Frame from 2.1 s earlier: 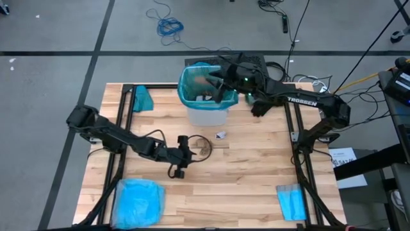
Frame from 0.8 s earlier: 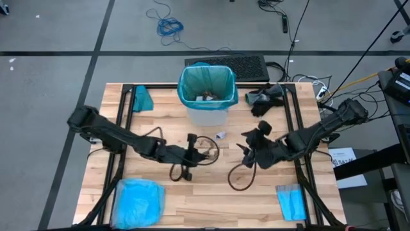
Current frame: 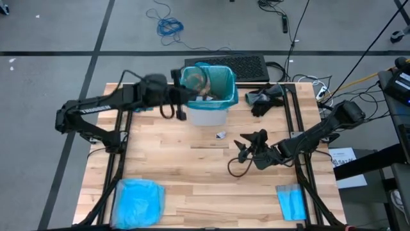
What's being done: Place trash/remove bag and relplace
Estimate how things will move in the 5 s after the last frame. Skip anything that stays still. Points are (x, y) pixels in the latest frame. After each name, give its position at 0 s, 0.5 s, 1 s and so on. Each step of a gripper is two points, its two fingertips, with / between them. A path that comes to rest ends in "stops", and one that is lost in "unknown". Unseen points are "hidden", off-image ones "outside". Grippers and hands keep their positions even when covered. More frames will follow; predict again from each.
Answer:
crumpled brown paper: (197, 81) (203, 91) (207, 97) stops
small white wrapper: (221, 135) (221, 135) (221, 135) (222, 132) (224, 129) (224, 129) (225, 129) (221, 128) (215, 126) (209, 117) (204, 98)
robot's left gripper: (199, 91)/(199, 91) (198, 87)/(198, 89) (199, 86)/(199, 91) (195, 95)/(194, 101) (178, 113)/(177, 118) (170, 128)/(168, 133) (170, 133)/(168, 139) (169, 136)/(167, 141) (166, 140)/(165, 145) (171, 139)/(170, 144) (173, 138)/(172, 144)
robot's right gripper: (234, 140)/(240, 135) (225, 138)/(231, 133) (223, 135)/(230, 131) (221, 134)/(227, 130) (222, 134)/(222, 134) (218, 139)/(220, 136) (215, 136)/(222, 128) (222, 131)/(223, 129) (213, 143)/(213, 143) (214, 107)/(214, 107) (207, 85)/(208, 83)

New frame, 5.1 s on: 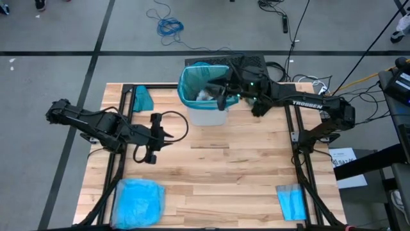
robot's left gripper: (173, 137)/(173, 143) (173, 137)/(173, 143) (173, 137)/(173, 143) (173, 137)/(173, 143) (181, 138)/(181, 143) (175, 99)/(177, 105) (163, 68)/(167, 73) (164, 63)/(167, 65) (169, 74)/(169, 74) (169, 75)/(169, 75) (166, 83)/(166, 82)
robot's right gripper: (206, 86)/(207, 82) (208, 93)/(211, 84) (208, 104)/(210, 95) (208, 113)/(210, 103) (213, 121)/(214, 111) (235, 95)/(238, 85) (255, 81)/(261, 73) (259, 70)/(262, 69) (255, 70)/(256, 72) (251, 75)/(253, 76) (252, 85)/(250, 88)

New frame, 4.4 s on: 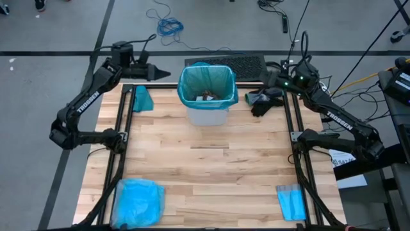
white trash bin: (208, 96) (208, 96) (208, 96) (208, 96) (208, 96) (208, 96) (208, 96) (208, 97) (208, 98) (205, 103) (204, 106)
blue bin liner: (208, 87) (208, 87) (208, 87) (208, 87) (208, 87) (208, 87) (208, 87) (208, 87) (208, 89) (207, 97) (207, 99)
crumpled brown paper: (207, 97) (207, 97) (207, 97) (207, 97) (207, 97) (207, 97) (207, 97) (207, 98) (207, 101) (201, 107) (198, 109)
brown paper scrap: (209, 96) (209, 96) (209, 96) (209, 96) (209, 96) (209, 96) (209, 96) (209, 96) (210, 99) (207, 104) (204, 105)
small white wrapper: (206, 99) (206, 99) (206, 99) (206, 99) (206, 99) (206, 99) (206, 99) (207, 99) (206, 103) (204, 111) (203, 113)
robot's left gripper: (170, 74)/(170, 74) (165, 80)/(165, 80) (171, 84)/(171, 83) (173, 82)/(173, 82) (173, 80)/(173, 80) (175, 82)/(175, 82) (172, 96)/(171, 97) (182, 113)/(182, 113) (194, 113)/(194, 113) (183, 98)/(183, 98) (182, 101)/(182, 101)
robot's right gripper: (252, 72)/(253, 73) (250, 83)/(249, 86) (252, 91)/(250, 94) (250, 93)/(248, 96) (251, 80)/(248, 82) (242, 56)/(245, 58) (230, 58)/(231, 62) (224, 64)/(224, 67) (224, 78)/(224, 81) (224, 102)/(227, 103) (237, 107)/(238, 109)

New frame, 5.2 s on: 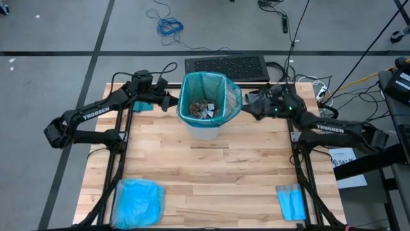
white trash bin: (204, 106) (207, 107) (209, 108) stops
robot's left gripper: (183, 102)/(183, 102) (185, 103)/(185, 103) (187, 105)/(187, 105) (187, 100)/(187, 100) (186, 103)/(186, 103) (184, 105)/(184, 105) (177, 105)/(177, 105) (173, 108)/(173, 108) (192, 109)/(192, 109) (190, 99)/(190, 99) (190, 100)/(190, 100)
robot's right gripper: (242, 106)/(241, 108) (248, 97)/(245, 100) (246, 101)/(243, 104) (246, 101)/(243, 104) (245, 101)/(243, 103) (247, 100)/(244, 101) (242, 90)/(239, 91) (243, 90)/(243, 90) (234, 106)/(234, 106) (233, 110)/(233, 110) (252, 98)/(251, 99)

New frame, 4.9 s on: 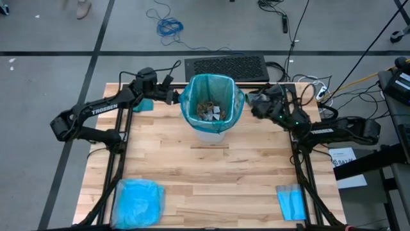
robot's left gripper: (190, 99)/(190, 99) (190, 100)/(190, 100) (189, 101)/(189, 101) (182, 101)/(182, 101) (189, 99)/(189, 99) (179, 96)/(179, 96) (179, 108)/(179, 108) (183, 101)/(183, 101) (181, 100)/(181, 100) (182, 100)/(182, 100) (187, 97)/(187, 97)
robot's right gripper: (252, 101)/(252, 101) (247, 97)/(245, 98) (249, 92)/(246, 93) (246, 91)/(243, 91) (222, 89)/(223, 87) (212, 93)/(212, 92) (207, 91)/(208, 90) (198, 98)/(200, 96) stops

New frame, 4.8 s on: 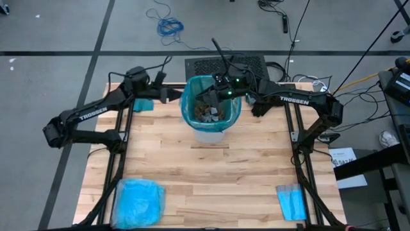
robot's left gripper: (187, 95)/(187, 95) (190, 97)/(190, 97) (190, 96)/(190, 96) (188, 98)/(188, 98) (178, 105)/(178, 105) (181, 111)/(181, 111) (193, 108)/(193, 108) (179, 111)/(179, 111) (184, 117)/(184, 117) (194, 114)/(194, 114) (190, 131)/(190, 131)
robot's right gripper: (196, 97)/(197, 96) (193, 102)/(194, 101) (192, 102)/(192, 101) (191, 102)/(192, 101) (193, 98)/(194, 97) (194, 104)/(194, 103) (194, 102)/(195, 101) (194, 102)/(195, 101) (194, 104)/(195, 103) (195, 106)/(196, 105) (195, 108)/(196, 107)

